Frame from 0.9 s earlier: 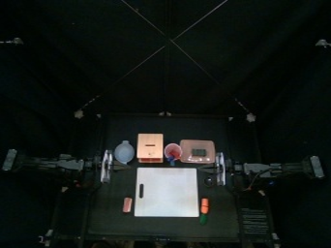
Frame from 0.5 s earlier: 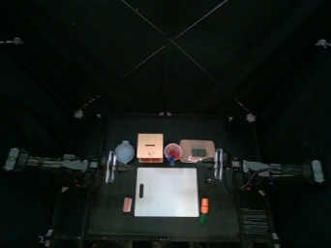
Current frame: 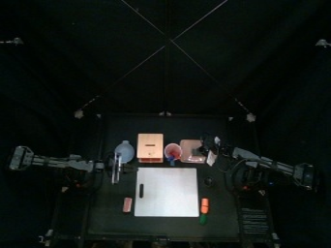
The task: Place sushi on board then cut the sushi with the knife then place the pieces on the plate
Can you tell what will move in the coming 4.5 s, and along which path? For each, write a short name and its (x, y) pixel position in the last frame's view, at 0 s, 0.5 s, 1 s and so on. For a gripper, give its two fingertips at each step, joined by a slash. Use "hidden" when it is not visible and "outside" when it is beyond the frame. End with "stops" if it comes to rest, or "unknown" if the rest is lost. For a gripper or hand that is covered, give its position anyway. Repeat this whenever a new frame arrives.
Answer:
dark green sushi roll: (199, 152) (199, 152) (199, 152) (199, 152) (199, 152) (198, 152) (197, 154) (193, 160) (188, 169) (183, 178)
right gripper: (193, 151)/(190, 158) (192, 149)/(190, 158) (194, 149)/(192, 158) (196, 149)/(195, 157) (196, 150)/(196, 156) (196, 149)/(195, 155) (195, 150)/(193, 156) (191, 157)/(189, 163) (185, 167)/(185, 172) (179, 176)/(181, 182)

